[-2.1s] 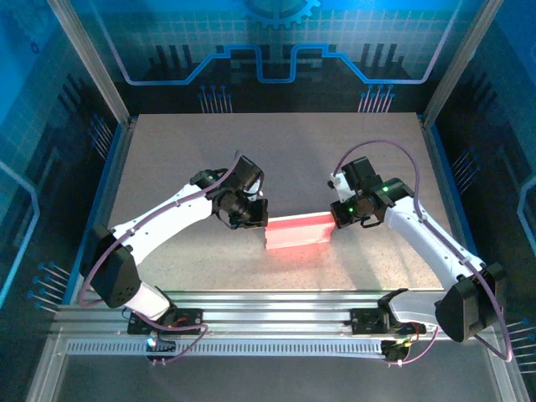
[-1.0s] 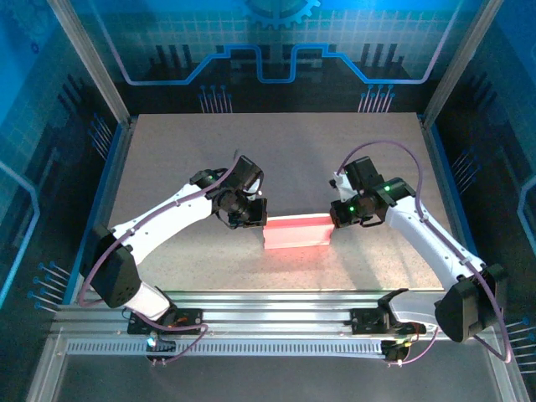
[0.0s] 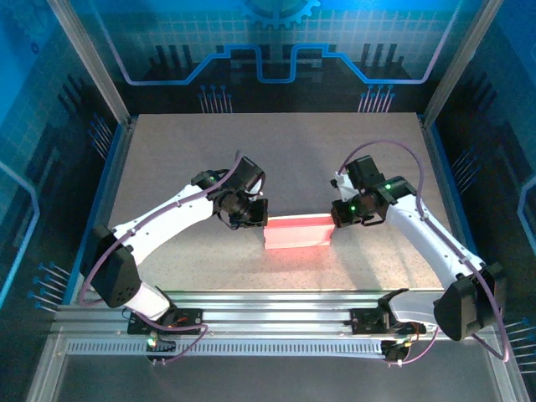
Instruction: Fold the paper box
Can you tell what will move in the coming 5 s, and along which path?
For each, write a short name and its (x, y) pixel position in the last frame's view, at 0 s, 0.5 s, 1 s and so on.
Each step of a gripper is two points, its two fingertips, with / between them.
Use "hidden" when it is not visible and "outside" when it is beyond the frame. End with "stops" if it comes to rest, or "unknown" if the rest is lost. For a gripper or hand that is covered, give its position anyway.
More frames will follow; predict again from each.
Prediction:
robot's left gripper: (263, 224)/(264, 224) (264, 225)/(265, 225) (263, 225)/(264, 225) (263, 226)/(263, 226) (262, 228)/(262, 228) (258, 230)/(259, 230) (262, 230)/(262, 230) (261, 232)/(263, 233) (263, 230)/(269, 229) (270, 220)/(275, 219) (271, 228)/(275, 228)
robot's right gripper: (336, 218)/(336, 218) (335, 220)/(336, 220) (336, 220)/(336, 220) (336, 221)/(336, 221) (336, 222)/(336, 222) (335, 218)/(343, 216) (325, 208)/(328, 208) (320, 217)/(321, 217) stops

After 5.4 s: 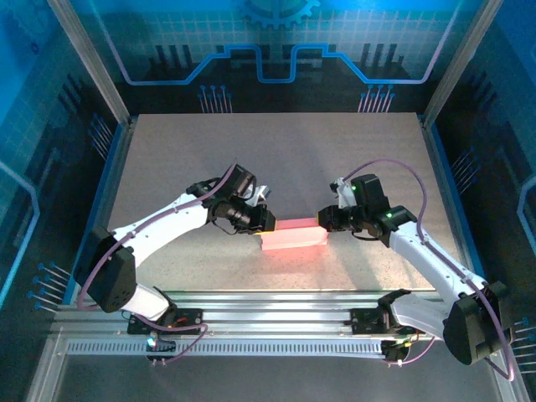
robot's left gripper: (271, 231)/(275, 230) (271, 222)/(277, 221) (272, 220)/(277, 219) (271, 223)/(277, 222) (271, 227)/(276, 227) (271, 227)/(276, 228) (273, 219)/(280, 218) (249, 212)/(270, 215) (230, 225)/(251, 231) (229, 226)/(250, 232) (222, 224)/(245, 230)
robot's right gripper: (318, 218)/(318, 218) (314, 214)/(315, 214) (317, 210)/(318, 210) (320, 215)/(320, 215) (322, 219)/(322, 219) (322, 218)/(323, 218) (317, 212)/(321, 212) (291, 226)/(308, 205) (283, 238)/(292, 214) (283, 238)/(286, 227) (288, 218)/(291, 210)

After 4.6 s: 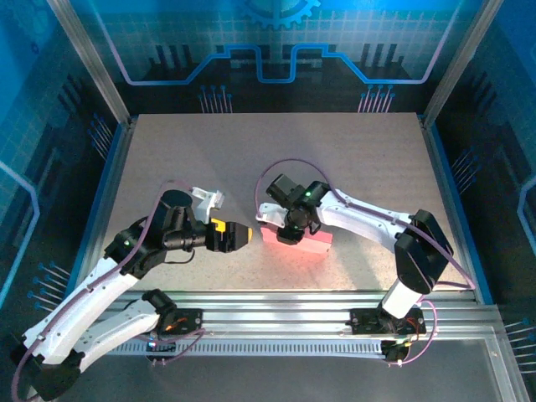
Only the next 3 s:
pink paper box: (296, 236) hidden (294, 225) stops
robot's left gripper: (229, 226)/(250, 232) (219, 223)/(242, 229) (214, 223)/(239, 227) (216, 211)/(243, 212) (186, 190)/(215, 187) (174, 186)/(202, 185) (180, 187)/(208, 189)
robot's right gripper: (285, 238)/(287, 228) (289, 213)/(291, 205) (274, 230)/(280, 210) (282, 223)/(303, 201) (341, 185)/(371, 181) (353, 189)/(382, 186) (347, 193)/(374, 189)

